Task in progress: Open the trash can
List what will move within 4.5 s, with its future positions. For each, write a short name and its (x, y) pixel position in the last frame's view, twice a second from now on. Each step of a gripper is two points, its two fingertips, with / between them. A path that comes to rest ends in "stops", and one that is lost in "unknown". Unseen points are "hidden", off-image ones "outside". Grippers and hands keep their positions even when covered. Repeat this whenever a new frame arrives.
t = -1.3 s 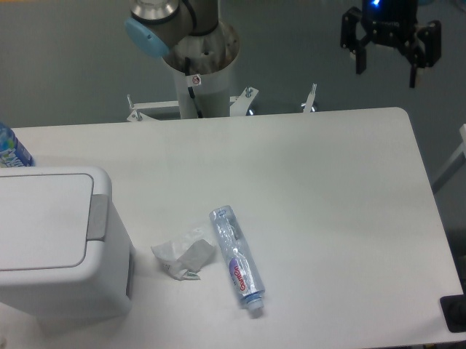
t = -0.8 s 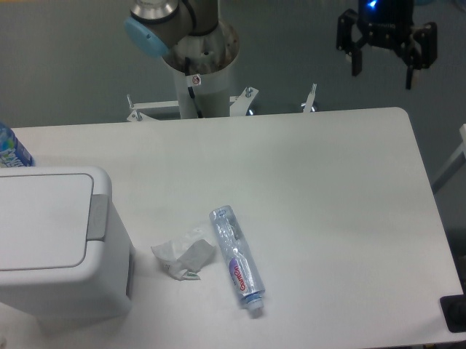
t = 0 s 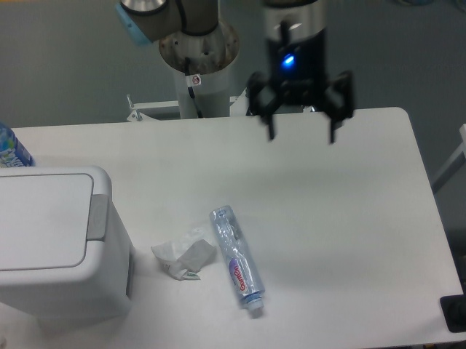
gripper: (332, 135)/(276, 132) (252, 193)/(193, 200) (190, 211)/(132, 222) (168, 213)/(111, 222) (165, 214)/(108, 223) (160, 217)/(103, 226) (160, 218)/(104, 227) (160, 216)/(103, 225) (218, 210)/(158, 218) (278, 168)/(223, 169)

